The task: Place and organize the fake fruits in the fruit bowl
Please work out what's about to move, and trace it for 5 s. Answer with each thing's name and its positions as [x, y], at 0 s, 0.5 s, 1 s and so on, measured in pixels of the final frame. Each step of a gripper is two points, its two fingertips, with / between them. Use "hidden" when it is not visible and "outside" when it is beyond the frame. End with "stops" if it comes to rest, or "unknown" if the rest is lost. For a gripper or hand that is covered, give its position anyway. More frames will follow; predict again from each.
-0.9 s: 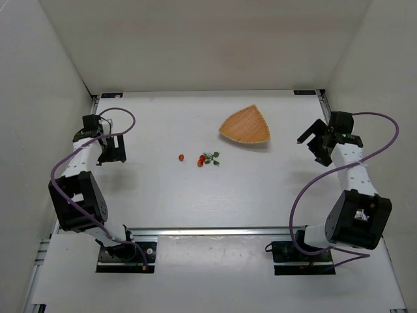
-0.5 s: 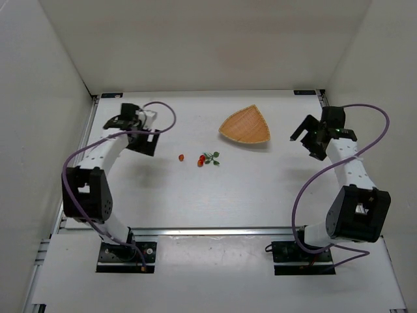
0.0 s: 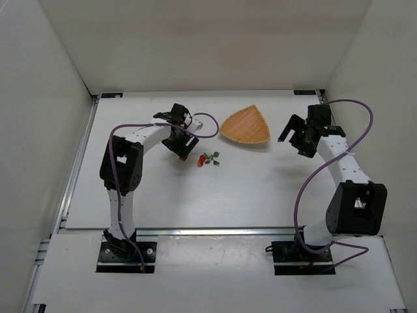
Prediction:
small red fake fruit: [181, 158] [180, 157] hidden hidden hidden hidden hidden hidden hidden [242, 126] [242, 126]
red fruit sprig with green leaves: [208, 159] [208, 159] [208, 159] [208, 159] [208, 159] [208, 159] [208, 159] [212, 158] [208, 155] [216, 124] [244, 121]
robot's left gripper: [173, 150]/[185, 160] [179, 156]/[185, 160] [186, 141]/[190, 144] [231, 124]/[235, 128] [237, 116]/[248, 130] [172, 105]/[190, 114] [134, 121]/[153, 127] stops
robot's right gripper: [279, 140]/[298, 152] [279, 141]/[298, 153] [279, 141]/[298, 152] [279, 137]/[297, 149] [279, 136]/[297, 148] [217, 152]/[236, 147] [202, 157]/[213, 155] [211, 160]/[213, 160] [211, 158]/[211, 158] [210, 124]/[210, 124] [249, 116]/[249, 116]

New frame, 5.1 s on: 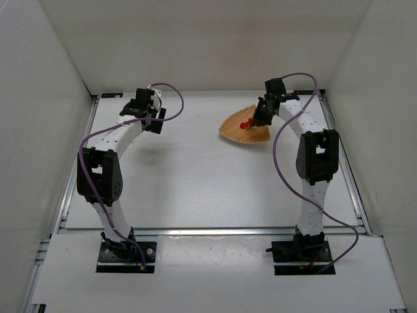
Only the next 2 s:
robot's left gripper: [135, 123]/[154, 129] [135, 124]/[154, 129] [115, 135]/[136, 137] [101, 142]/[122, 143] unknown
robot's right gripper: [252, 124]/[252, 124] [248, 124]/[263, 132] [297, 111]/[313, 124] [300, 132]/[316, 146] unknown

